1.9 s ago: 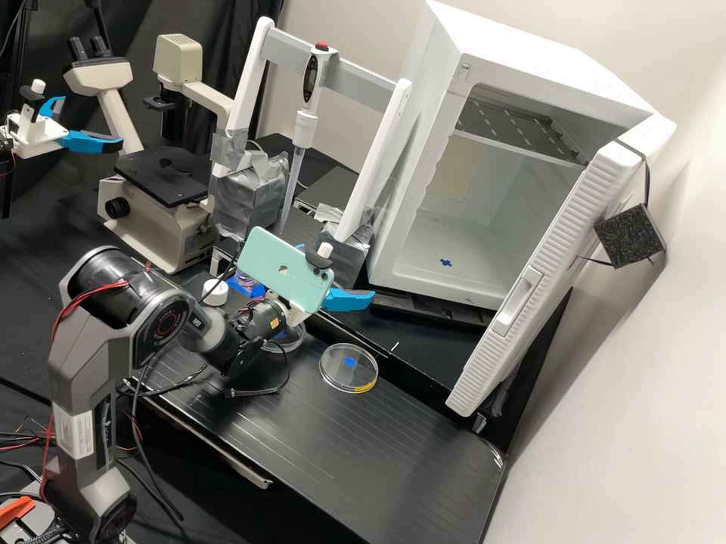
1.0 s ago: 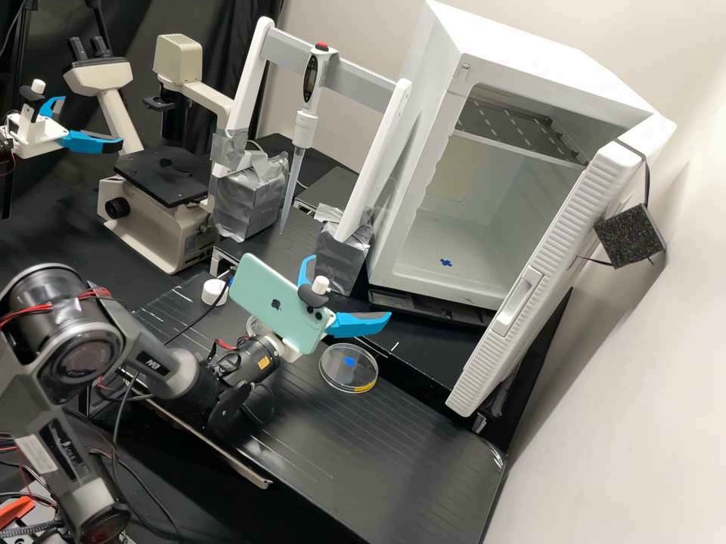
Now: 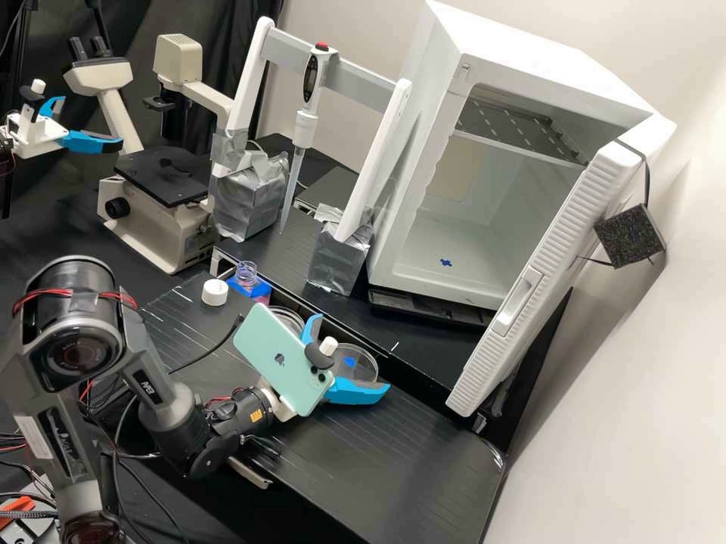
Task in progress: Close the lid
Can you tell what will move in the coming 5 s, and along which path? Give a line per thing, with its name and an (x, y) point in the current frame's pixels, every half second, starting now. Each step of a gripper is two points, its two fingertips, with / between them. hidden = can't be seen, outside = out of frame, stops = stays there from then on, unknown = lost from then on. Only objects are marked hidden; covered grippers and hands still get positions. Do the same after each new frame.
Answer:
clear petri dish lid with blue mark: (348, 368) (348, 368) (348, 368) (349, 368) (352, 368) (355, 368) (357, 368) (353, 366) (332, 355) (303, 337) (274, 320)
robot's right gripper: (379, 392)/(319, 325) (380, 397)/(320, 330) (382, 399)/(320, 334) (387, 401)/(325, 339) (391, 395)/(337, 341) (388, 388)/(344, 343) (387, 386)/(342, 341) (386, 385)/(342, 341) (357, 358)/(308, 315) (328, 319)/(272, 285) (294, 304)/(233, 284)

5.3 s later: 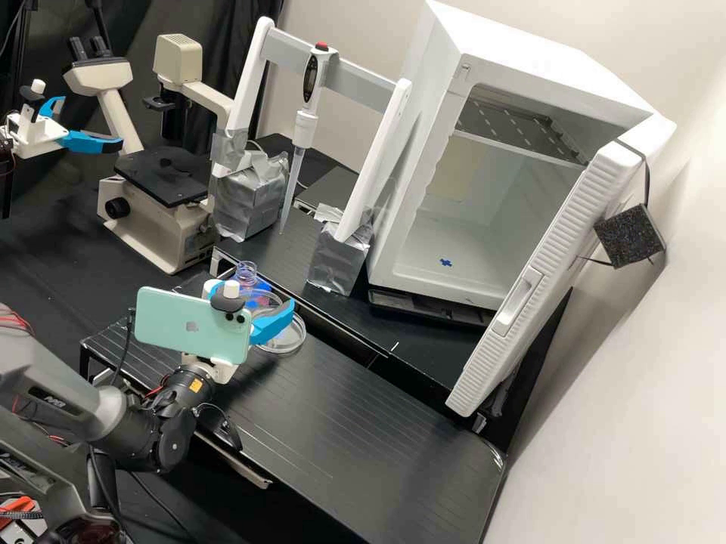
clear petri dish lid with blue mark: (256, 309) (267, 320) (284, 325) (293, 325) (285, 319) (278, 317) (273, 318) (267, 317) (272, 321) stops
robot's right gripper: (289, 310)/(227, 291) (305, 323)/(246, 301) (317, 327)/(261, 300) (328, 336)/(274, 305) (319, 325)/(264, 292) (312, 325)/(256, 295) (313, 326)/(256, 298) (297, 318)/(237, 294) (306, 324)/(248, 298) (317, 334)/(237, 296) (319, 332)/(239, 294)

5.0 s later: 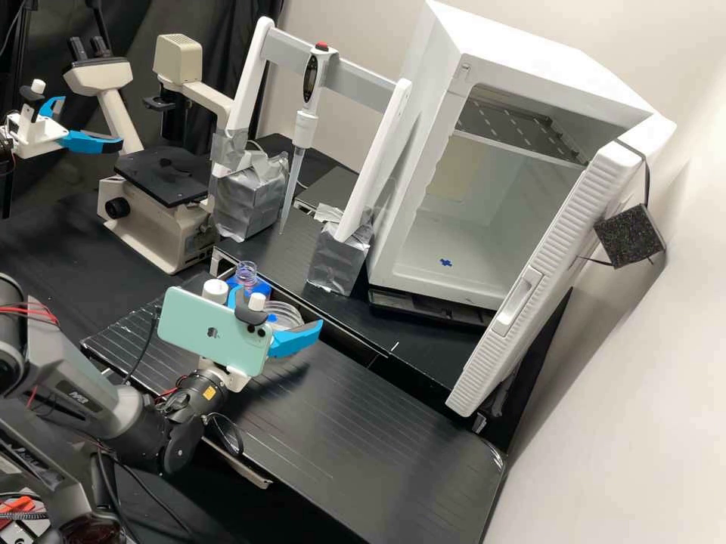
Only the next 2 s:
robot's right gripper: (319, 332)/(239, 294) (339, 337)/(264, 289) (360, 373)/(295, 317) (366, 368)/(301, 310) (332, 311)/(257, 263)

